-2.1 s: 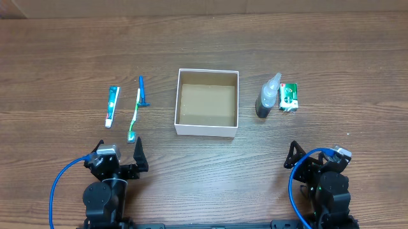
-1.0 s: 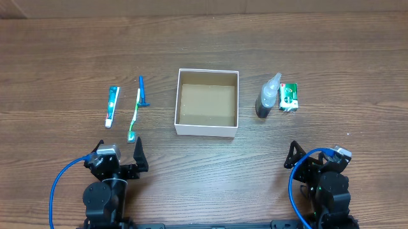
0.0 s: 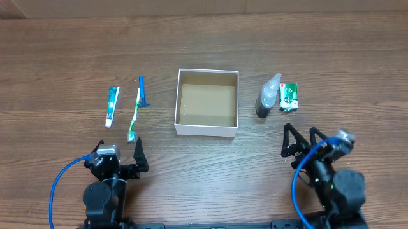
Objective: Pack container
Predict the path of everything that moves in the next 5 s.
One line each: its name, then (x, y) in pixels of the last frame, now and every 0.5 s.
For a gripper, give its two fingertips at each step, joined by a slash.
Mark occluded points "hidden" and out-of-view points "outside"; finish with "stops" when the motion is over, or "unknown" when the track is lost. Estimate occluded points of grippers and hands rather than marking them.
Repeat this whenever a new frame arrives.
clear bottle with dark liquid: (268, 97) (268, 97) (268, 97) (269, 98) (271, 100) (231, 94) (228, 91) (228, 88) stops
green soap packet: (288, 97) (288, 97) (288, 97) (288, 97) (288, 97) hidden (288, 97) (288, 97) (288, 97) (286, 96) (280, 92)
robot's right gripper: (287, 125)/(313, 128) (280, 63)/(317, 69) (262, 83)/(290, 88) (262, 90)/(281, 94) (271, 94)/(283, 96) (226, 83)/(239, 81) (228, 83)/(239, 83) (226, 78)/(259, 78) (285, 77)/(317, 87) (279, 92)/(308, 95) (280, 99)/(298, 100)

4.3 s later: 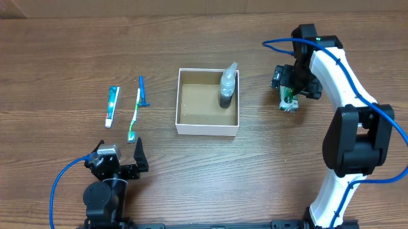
green soap packet: (288, 97) (282, 93) (276, 90) (264, 90) (228, 109) (208, 112) stops
robot's left gripper: (105, 142)/(138, 139) (105, 142)/(138, 139) (105, 142)/(138, 139) (105, 142)/(138, 139) (105, 142)/(138, 139) (105, 142)/(138, 139) (112, 138)/(143, 136) (87, 126)/(121, 113) (85, 118)/(117, 109) (95, 117)/(119, 111) (110, 110)/(122, 108)
robot's right gripper: (280, 89)/(310, 94) (277, 95)/(305, 97) (284, 103)/(297, 105) (243, 91)/(259, 87) (212, 113)/(222, 102) (212, 120)/(235, 99) (277, 74)/(311, 86) (315, 68)/(343, 90) (316, 69)/(344, 92) stops

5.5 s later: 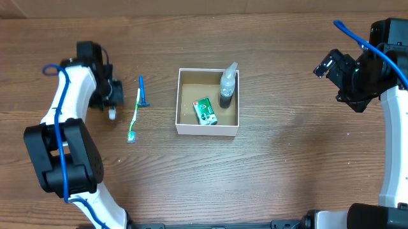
teal toothpaste tube: (112, 99) (189, 70) (200, 98) stops
green and white toothbrush: (135, 116) (135, 116) hidden (134, 116) (137, 116) (137, 119) (136, 120) (136, 120) (135, 122) (137, 124) (172, 96)
blue razor: (142, 92) hidden hidden hidden (142, 95) (143, 99) stops
robot's left gripper: (114, 100)/(115, 100) (187, 74)/(191, 75) (177, 94)/(190, 96) (127, 91)/(144, 88) (135, 107)/(147, 105) (133, 117)/(145, 115) (111, 105)/(131, 99) (117, 112)/(136, 105) (120, 116)/(135, 109) (126, 120)/(126, 120) (154, 74)/(154, 74)

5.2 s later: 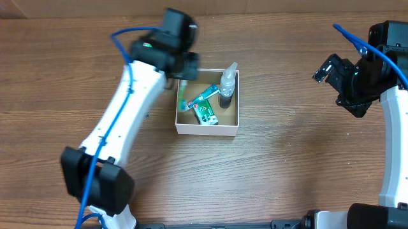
green and white toothbrush: (184, 87) (195, 99) (193, 102) stops
blue razor: (143, 102) hidden (143, 102) (149, 102) (167, 101) (185, 100) (197, 100) stops
robot's left gripper: (190, 66)/(190, 66) (182, 80)/(202, 86) (132, 83)/(152, 78) (141, 101)/(149, 100) (150, 86)/(150, 86) (198, 74)/(205, 76) (107, 73)/(148, 70) (76, 77)/(118, 67) stops
robot's right gripper: (315, 80)/(345, 102) (315, 80)/(345, 102) (315, 81)/(344, 103) (315, 79)/(345, 101) (315, 79)/(345, 101) (315, 79)/(345, 101) (315, 79)/(345, 101) (315, 79)/(345, 101) (347, 80)/(390, 93) (302, 140)/(333, 147) (299, 141)/(330, 147)

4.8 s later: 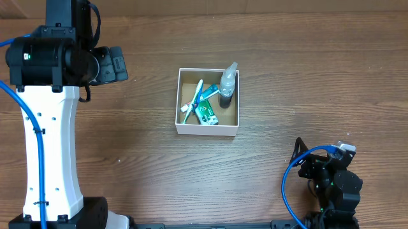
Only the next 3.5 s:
robot's left gripper: (76, 77)/(118, 67) (76, 77)/(118, 67) (54, 63)/(106, 61) (102, 141)/(138, 142) (106, 147)/(141, 147) stops

